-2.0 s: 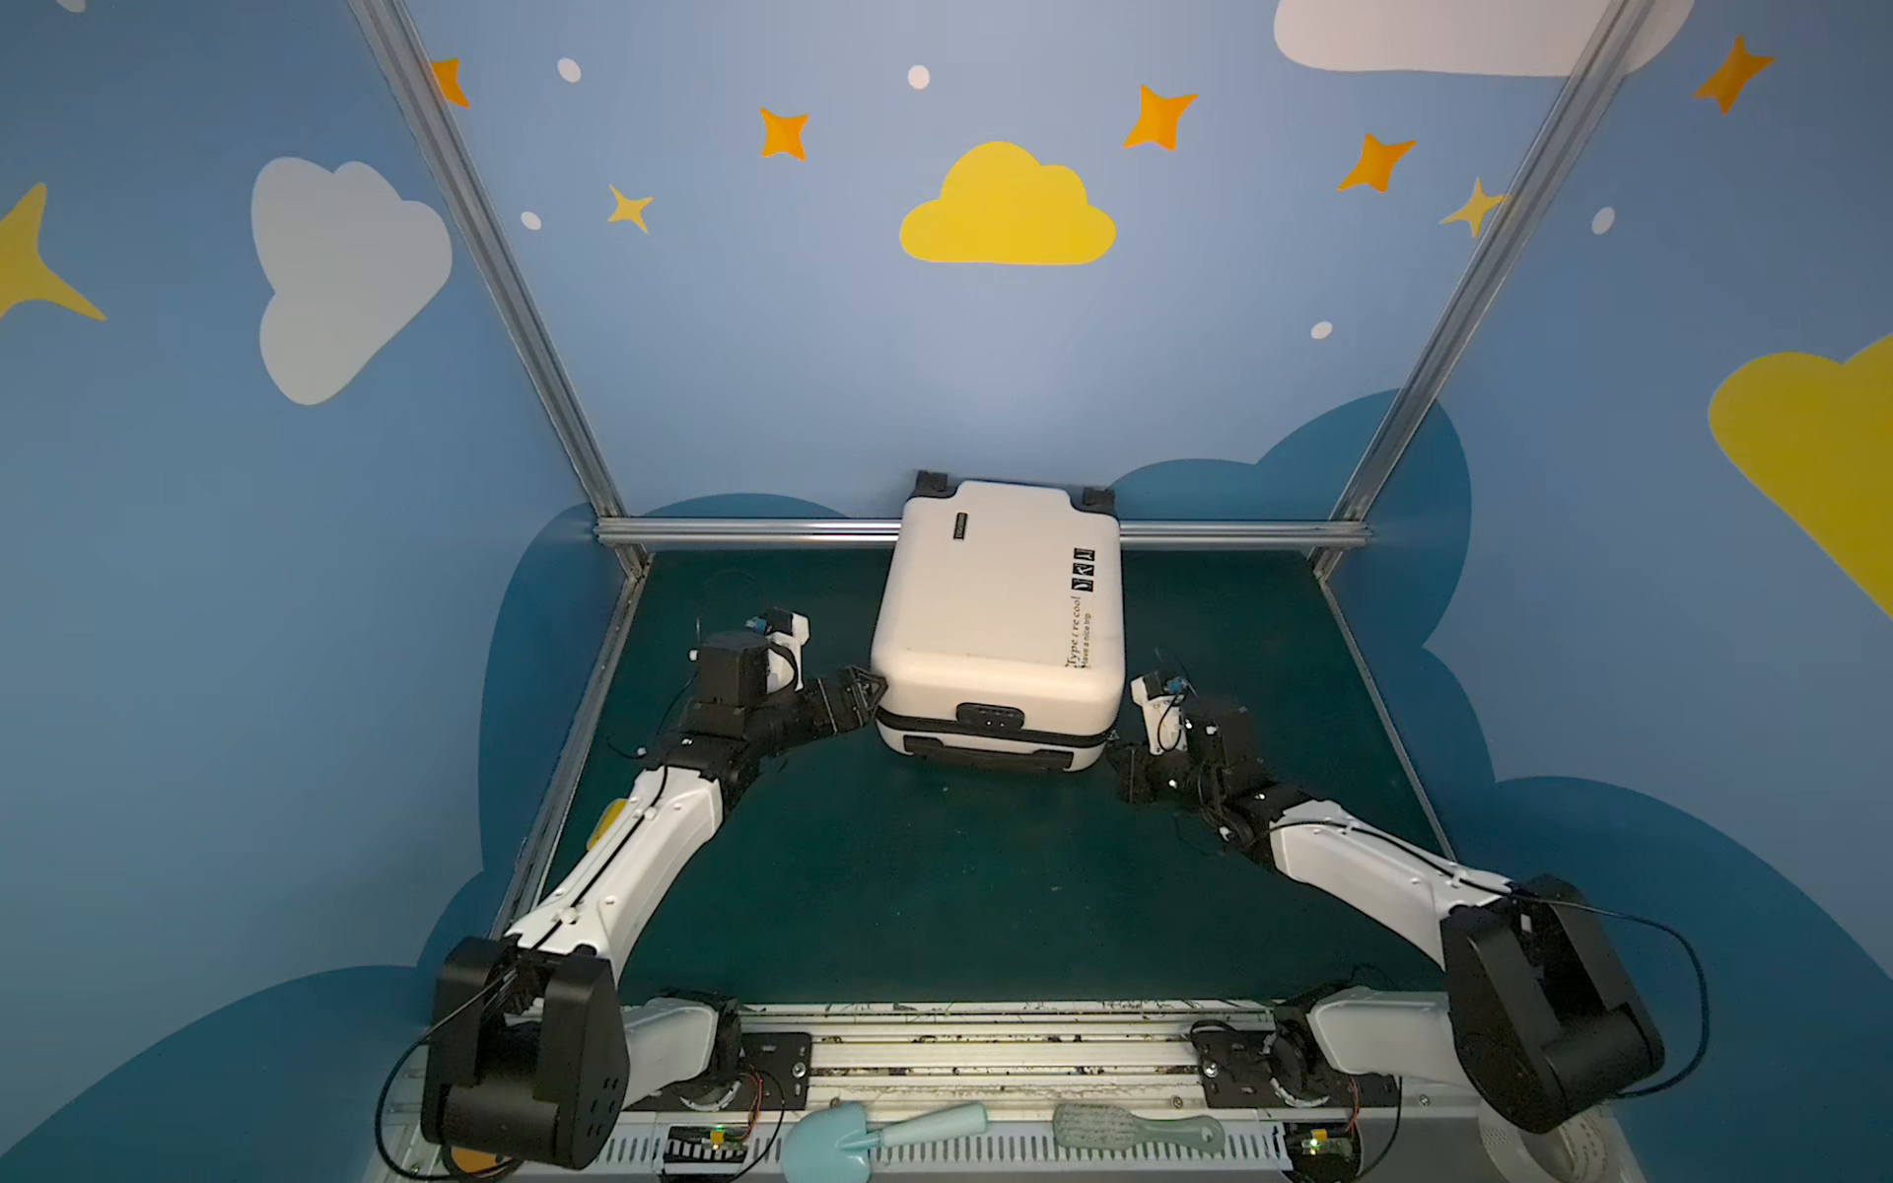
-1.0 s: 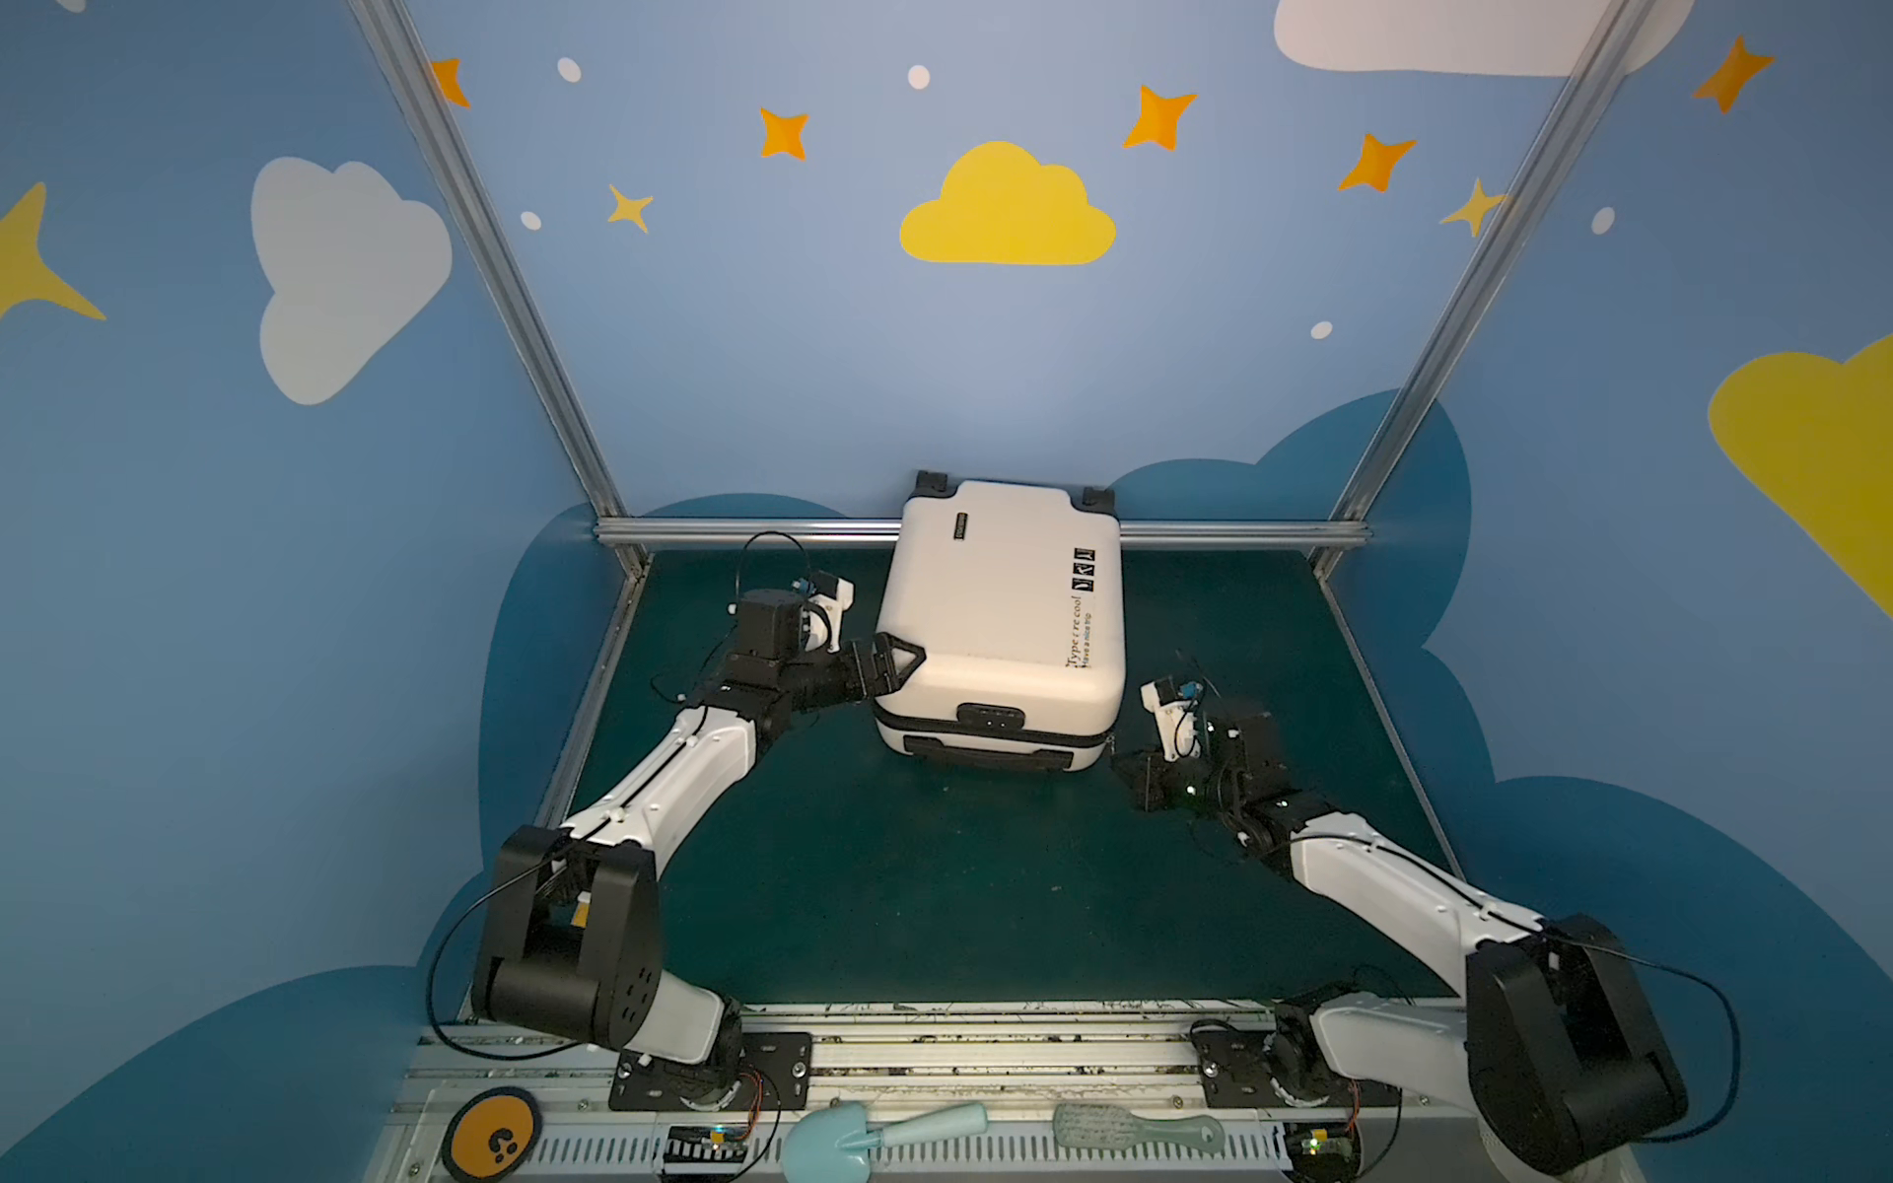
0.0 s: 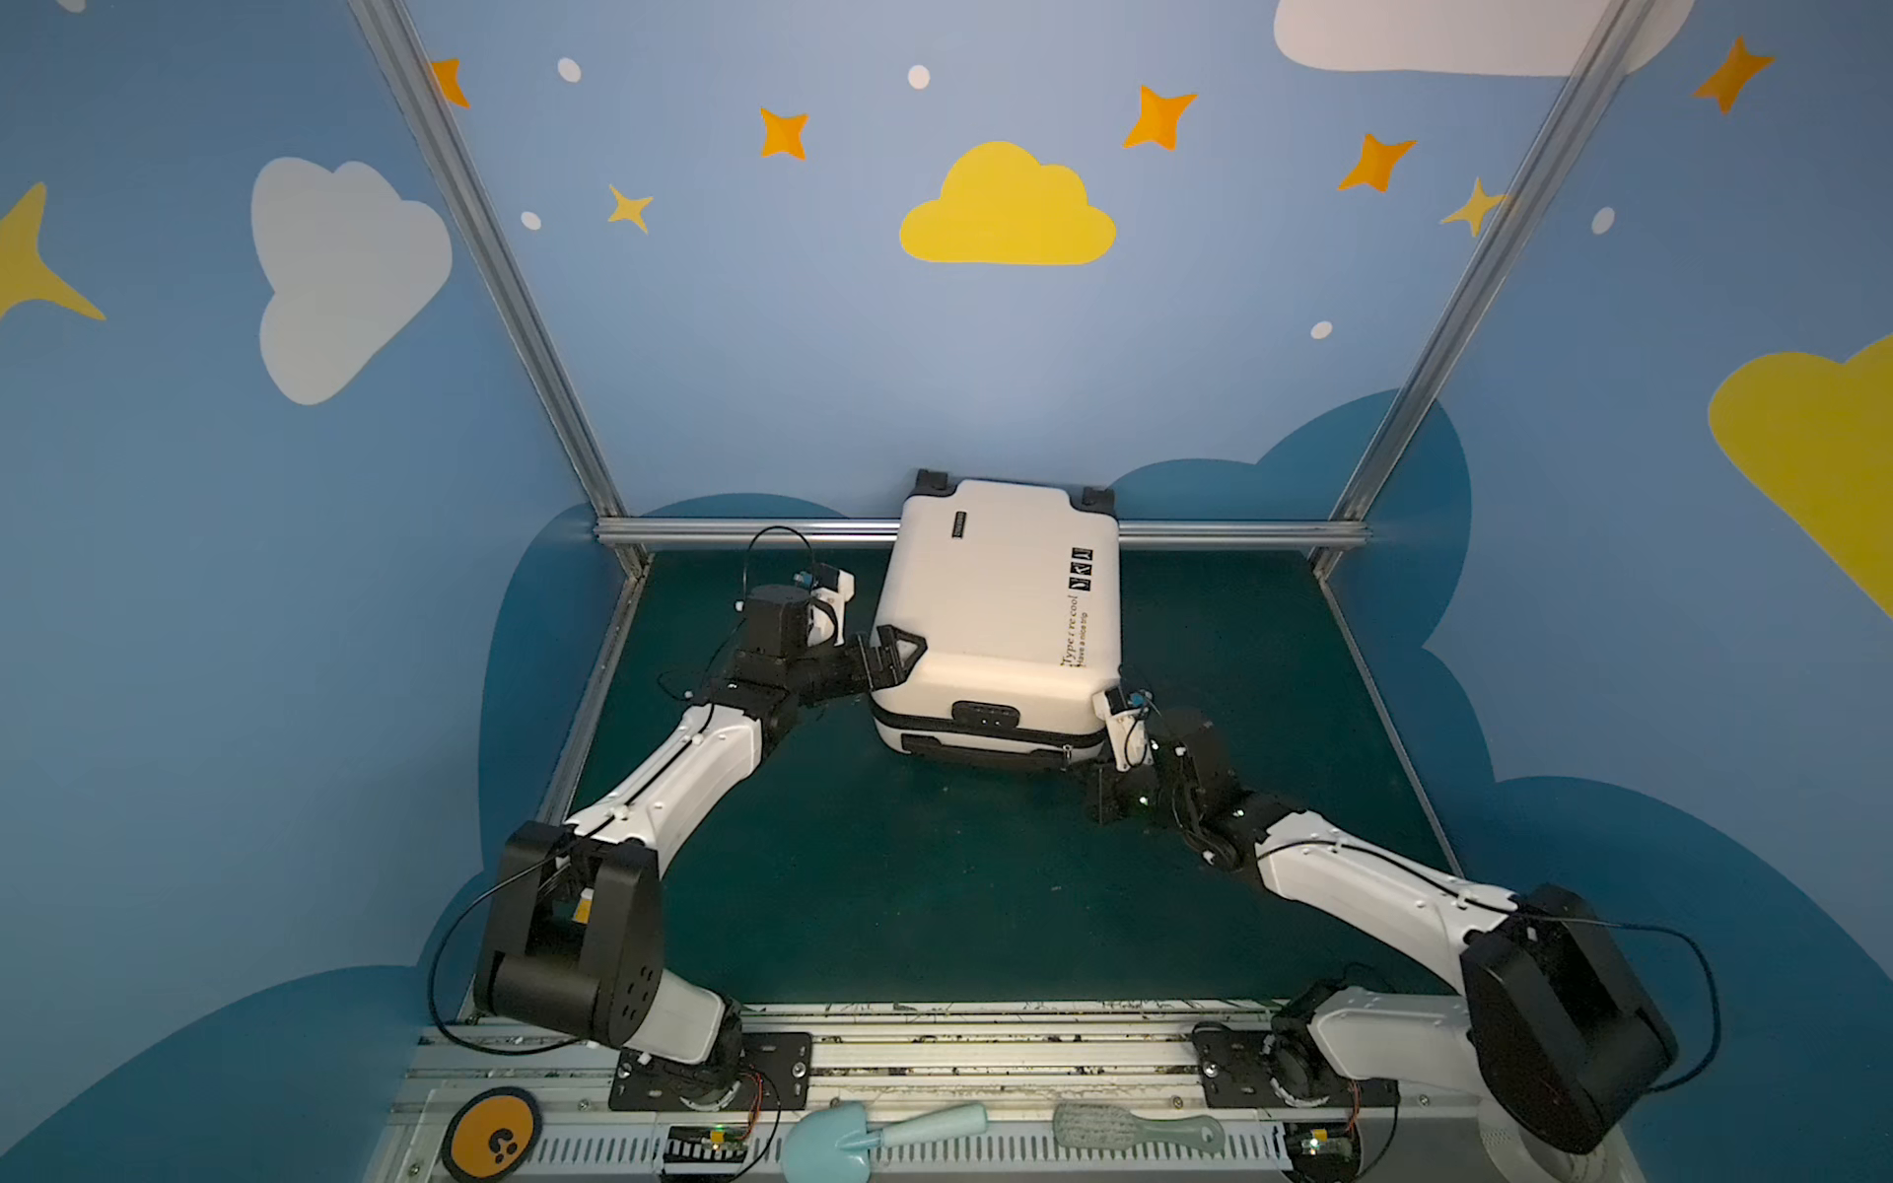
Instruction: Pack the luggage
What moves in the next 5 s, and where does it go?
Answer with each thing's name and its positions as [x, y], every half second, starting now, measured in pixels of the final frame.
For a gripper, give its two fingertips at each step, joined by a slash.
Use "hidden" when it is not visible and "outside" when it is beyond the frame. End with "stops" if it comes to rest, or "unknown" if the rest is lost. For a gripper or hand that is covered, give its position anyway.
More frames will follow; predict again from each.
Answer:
left gripper: [926, 642]/[893, 695] [946, 649]/[908, 702] [952, 657]/[915, 709] [920, 665]/[902, 718] [893, 727]/[881, 771] [938, 696]/[911, 749] [958, 676]/[926, 734] [944, 673]/[918, 729] [929, 670]/[911, 724] stops
right gripper: [1068, 766]/[1071, 778] [977, 778]/[982, 790] [997, 774]/[1004, 788] [1080, 751]/[1092, 774] [1085, 756]/[1097, 777] [1113, 736]/[1123, 759] [1127, 729]/[1136, 752] [1120, 741]/[1128, 763] [1112, 752]/[1121, 774] stops

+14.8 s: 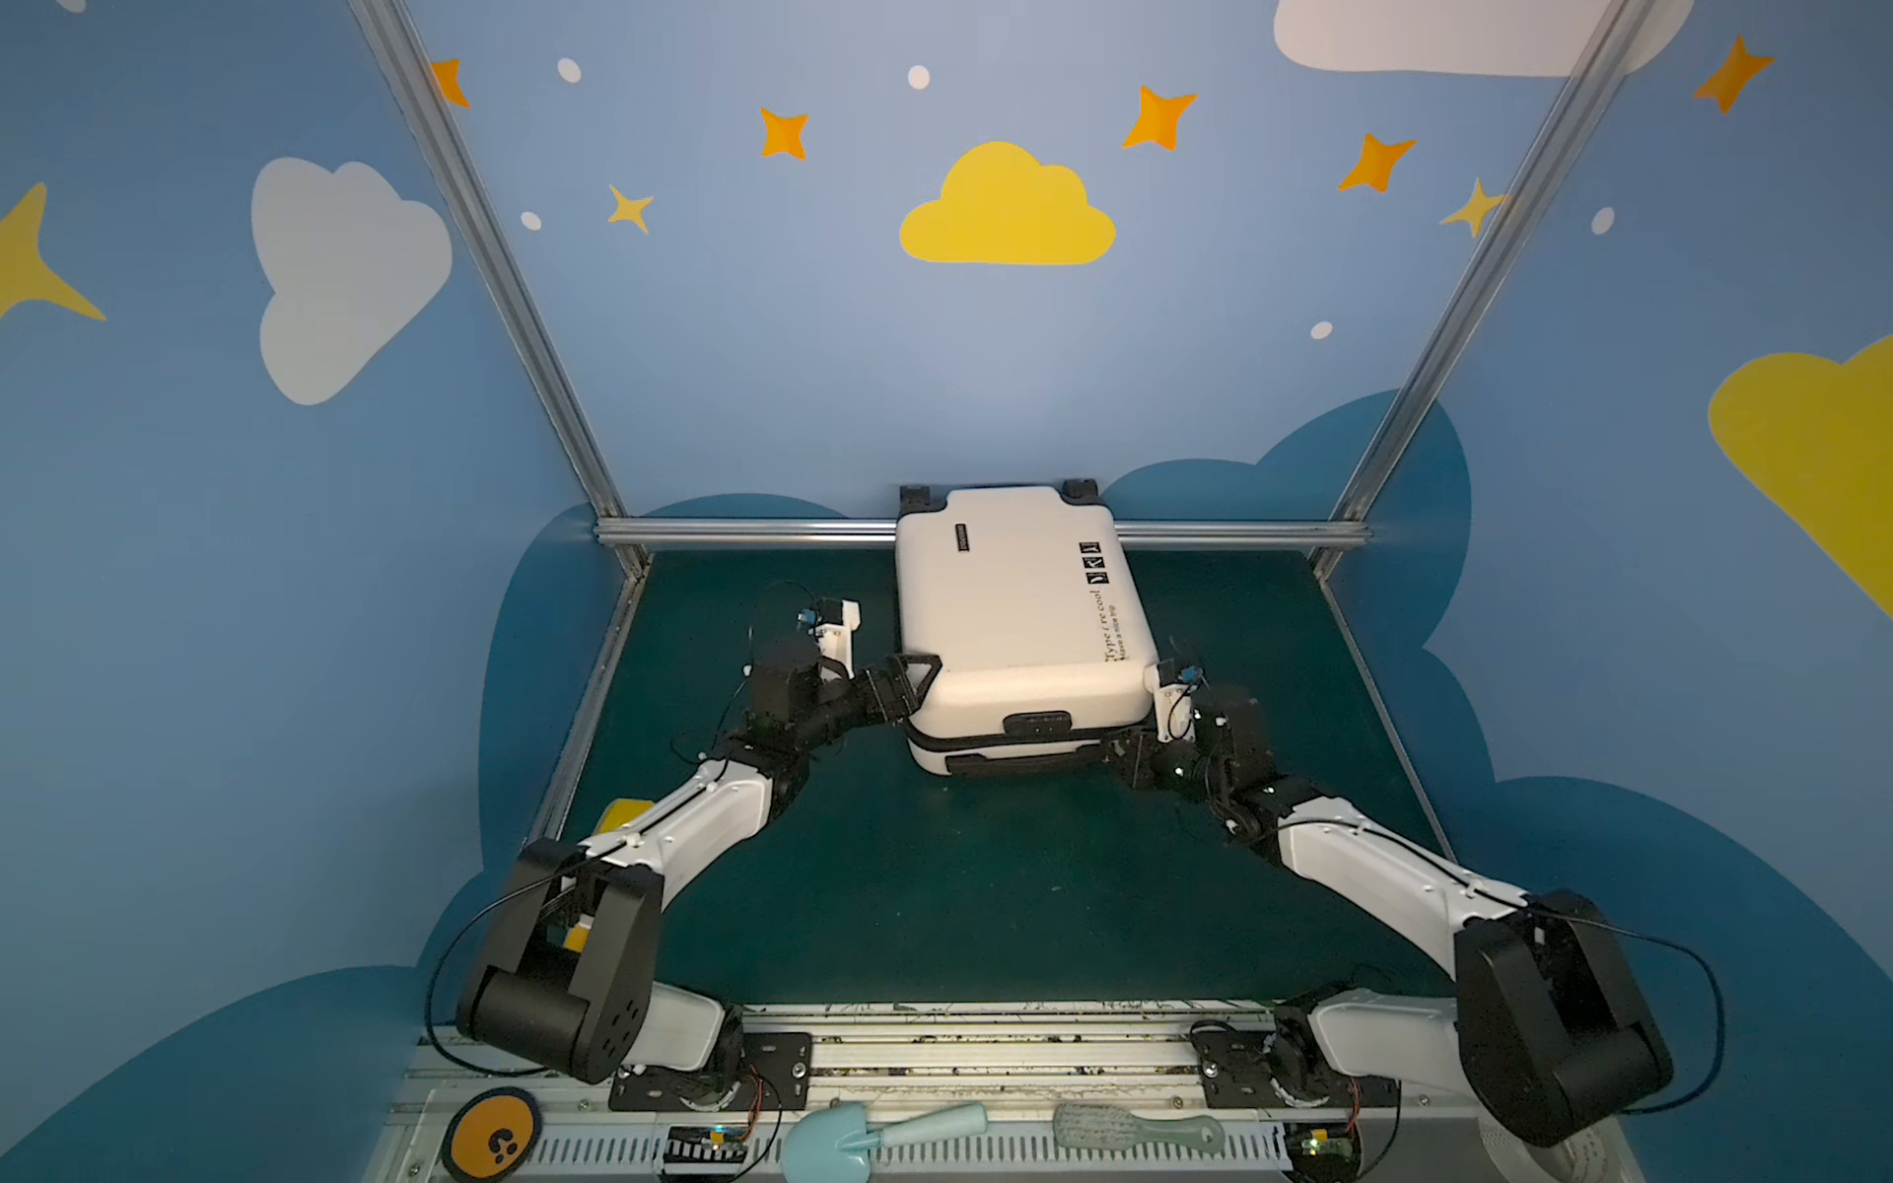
left gripper: [941, 660]/[914, 716] [941, 660]/[914, 716] [941, 660]/[914, 716] [942, 659]/[914, 715] [944, 656]/[916, 714] [946, 654]/[917, 713] [955, 654]/[923, 713] [920, 665]/[908, 722] [896, 739]/[890, 781] [941, 748]/[923, 787] [954, 744]/[938, 781]
right gripper: [1103, 739]/[1109, 757] [1103, 741]/[1109, 757] [1103, 742]/[1109, 757] [1102, 743]/[1108, 758] [1098, 746]/[1104, 761] [1094, 748]/[1100, 763] [1065, 781]/[1071, 793] [1083, 751]/[1092, 772] [1118, 742]/[1124, 763] [1133, 713]/[1139, 739] [1149, 699]/[1156, 729]

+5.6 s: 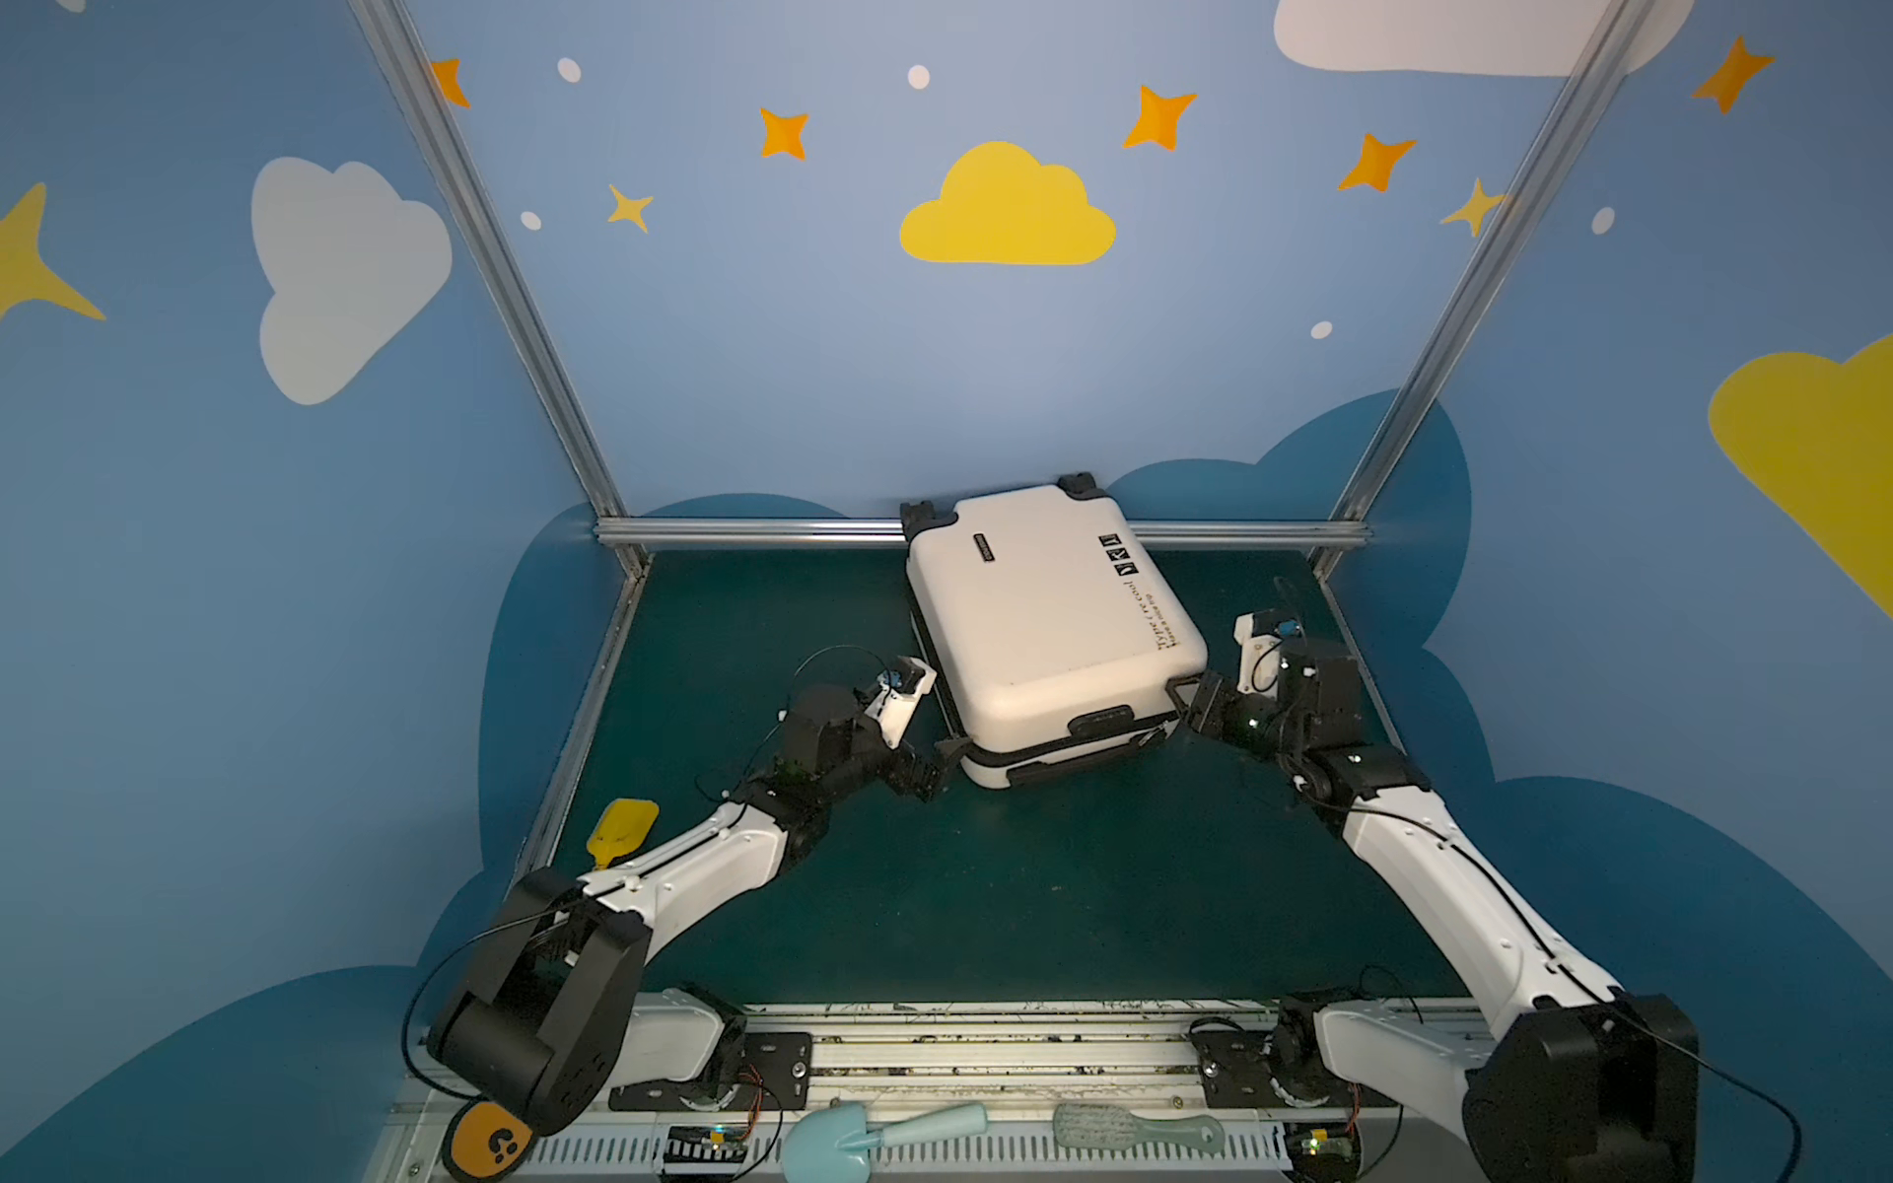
right gripper: [1168, 683]/[1177, 716] [1196, 648]/[1207, 675] [1209, 621]/[1221, 645] [1203, 617]/[1215, 641] stops

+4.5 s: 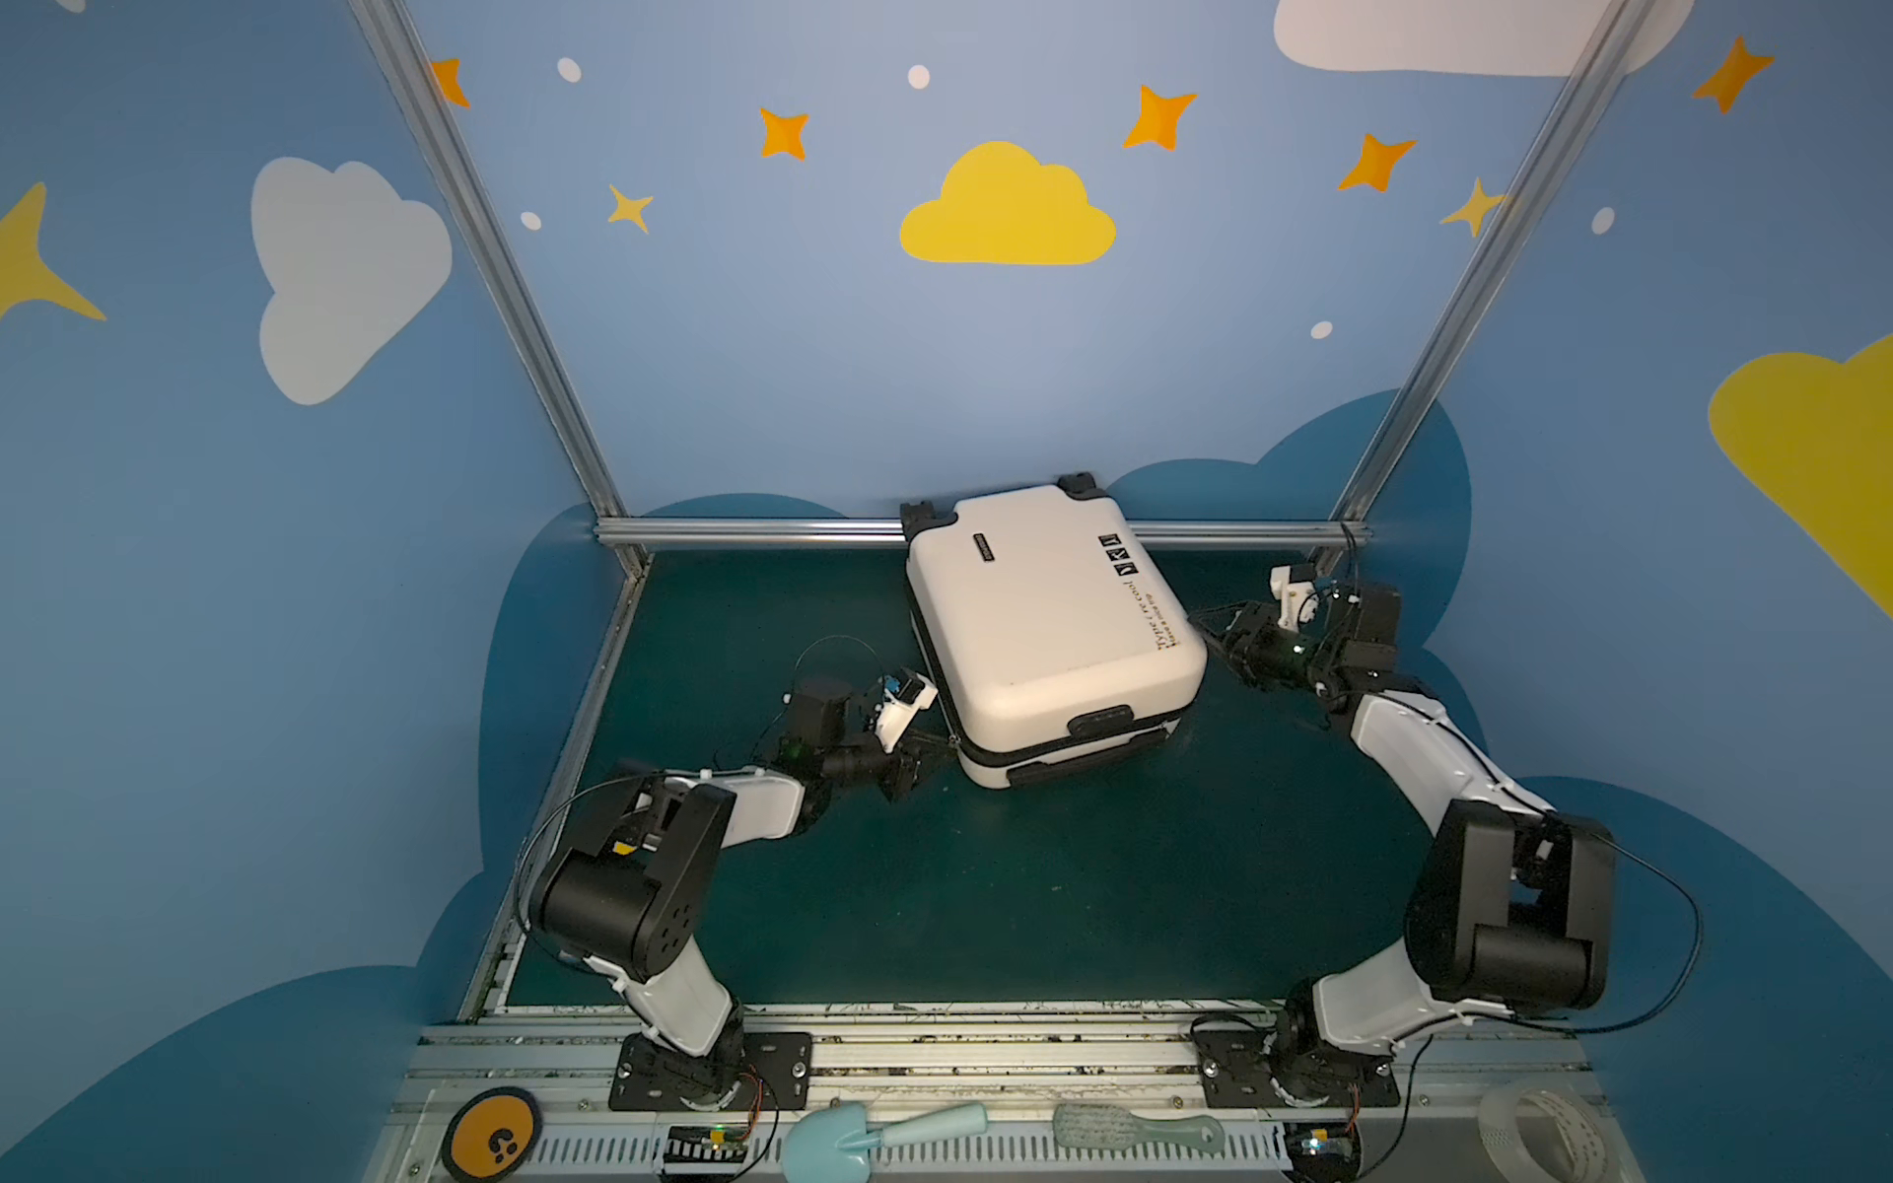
right gripper: [1192, 612]/[1207, 639] [1192, 612]/[1207, 639] [1189, 612]/[1204, 639] [1189, 612]/[1204, 639] [1184, 612]/[1201, 639] [1178, 610]/[1196, 636] [1164, 646]/[1179, 672] [1146, 697]/[1158, 720] [1128, 748]/[1137, 769] stops

